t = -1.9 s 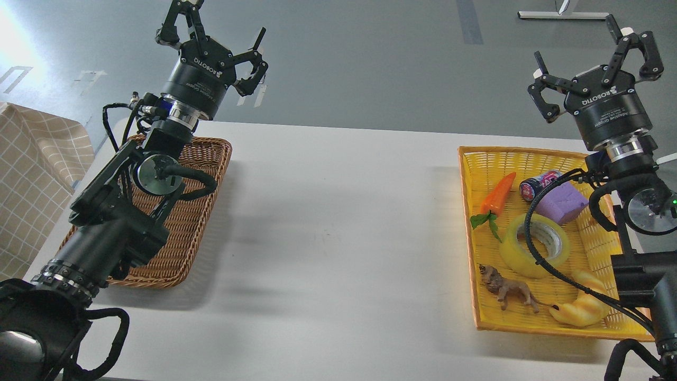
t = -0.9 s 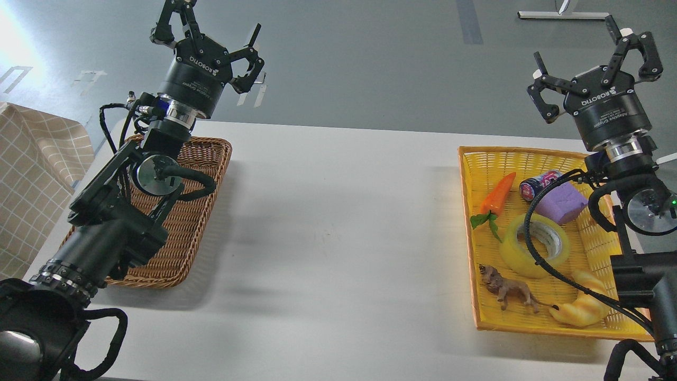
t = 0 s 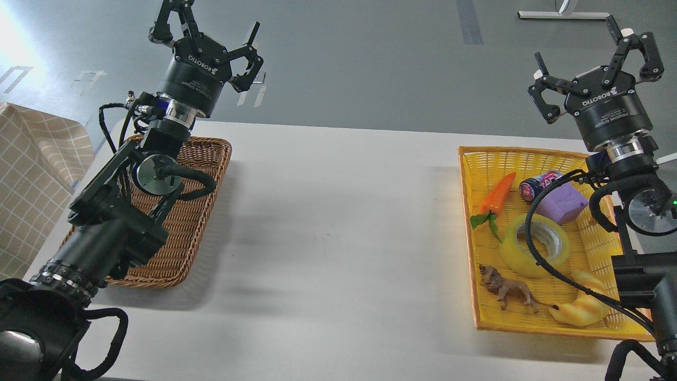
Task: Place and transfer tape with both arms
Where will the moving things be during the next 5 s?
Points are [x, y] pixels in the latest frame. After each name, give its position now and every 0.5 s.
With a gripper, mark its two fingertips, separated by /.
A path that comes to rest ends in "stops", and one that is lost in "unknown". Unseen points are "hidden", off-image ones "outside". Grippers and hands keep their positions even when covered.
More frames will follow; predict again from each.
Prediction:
robot's right gripper: [611, 18]/[544, 50] [611, 19]/[544, 51] [585, 22]/[523, 59] [530, 32]/[498, 86] [516, 51]/[523, 95] [548, 105]/[579, 129] [562, 177]/[602, 190] [557, 214]/[598, 219] [547, 235]/[584, 237] [545, 239]/[579, 242] [545, 246]/[567, 248]

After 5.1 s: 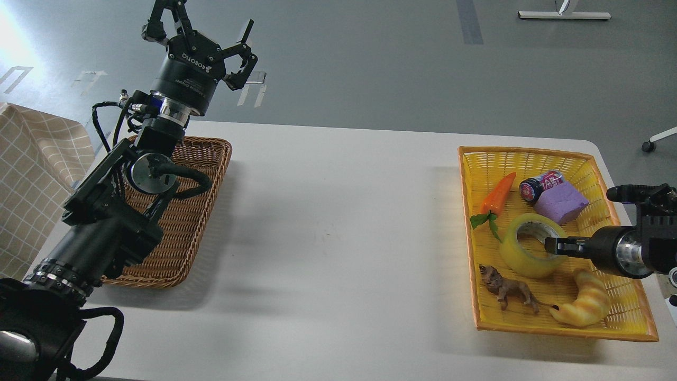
yellow tape roll: [535, 246] [530, 244] [524, 216] [524, 162] [415, 153] [360, 201] [346, 217] stops
robot's left gripper: outside/[245, 19] outside/[245, 19] outside/[246, 20] outside/[250, 14] outside/[243, 11] outside/[248, 9] outside/[246, 9] outside/[248, 9] outside/[253, 13] outside/[283, 10] outside/[307, 14]
robot's right gripper: [546, 245]/[564, 247] [546, 245]/[554, 246] [547, 221]/[551, 221] [546, 154]/[550, 154] [430, 145]/[434, 144] [377, 195]/[382, 194] [359, 209]/[367, 206] [357, 213]/[380, 205] [353, 195]/[388, 184] [442, 118]/[479, 124] outside/[552, 35]

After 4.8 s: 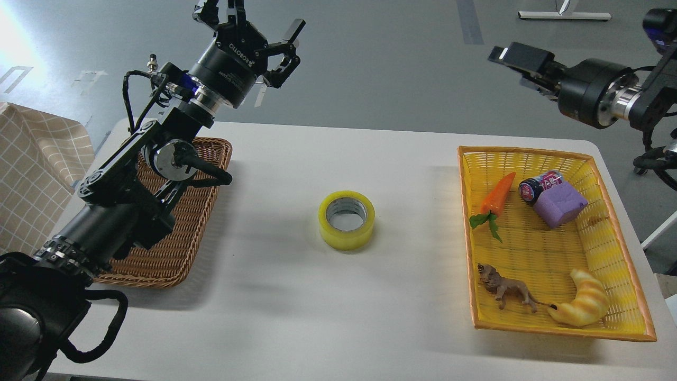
yellow tape roll: [347, 220] [347, 220] [347, 220] [347, 220] [347, 220] [347, 220] [346, 220] [346, 220] [344, 219] [350, 197] [327, 162]
robot's left gripper: outside/[298, 17] outside/[324, 17] [379, 33]/[359, 55] [390, 150]/[358, 129] [359, 187]/[329, 163] [349, 200]/[322, 178] [345, 208]/[320, 189] [342, 209]/[323, 196] [329, 205]/[329, 205] [338, 179]/[338, 179] [311, 144]/[311, 144]
robot's right gripper: [492, 53]/[519, 78] outside/[606, 5] [626, 15]/[558, 48] [611, 73]/[550, 99] [616, 88]/[555, 112] [614, 96]/[555, 120] [614, 99]/[554, 122] stops

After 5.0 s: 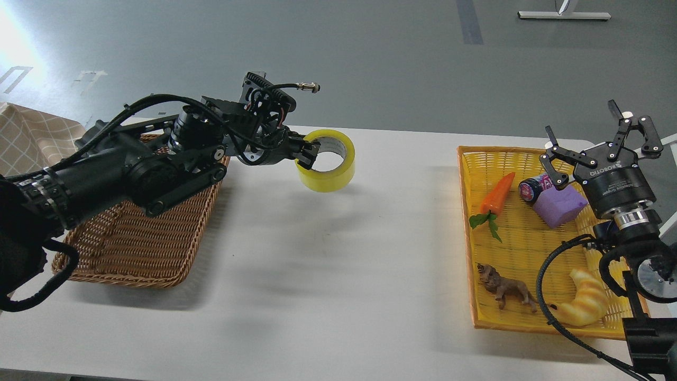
yellow tape roll: [326, 161] [247, 148] [181, 159] [157, 188] [154, 201] [149, 204] [147, 210] stops
robot's left gripper: [309, 143]/[309, 143] [230, 126]/[230, 126] [162, 141]/[162, 141] [142, 176]/[142, 176] [138, 191]/[138, 191] [135, 193]/[135, 193] [130, 199]/[130, 199] [143, 201]/[118, 195] [151, 185]/[118, 180] [216, 49]/[188, 67] outside
robot's right gripper: [613, 102]/[554, 125] [612, 101]/[553, 124] [604, 103]/[546, 126] [596, 107]/[539, 130] [596, 108]/[539, 131] [595, 109]/[539, 132] [595, 109]/[539, 132] [595, 108]/[539, 131] [596, 108]/[540, 131] [599, 101]/[540, 125] [612, 72]/[548, 99]

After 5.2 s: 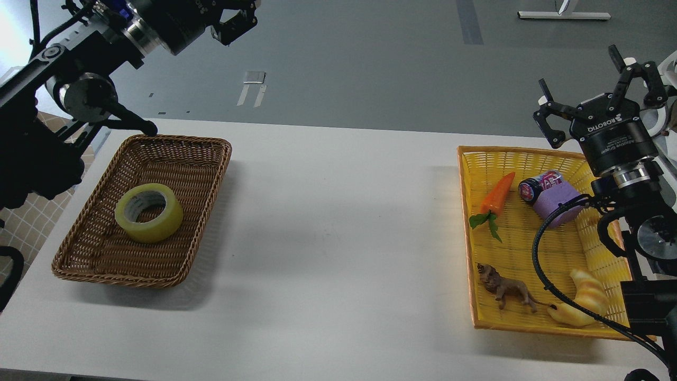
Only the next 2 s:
robot's left gripper: outside outside/[243, 2] outside/[261, 41] [228, 0]/[274, 45] [230, 1]/[276, 45]
robot's right gripper: [613, 49]/[548, 79] [590, 13]/[529, 51] [553, 26]/[499, 64] [542, 30]/[489, 66] [543, 20]/[488, 57]

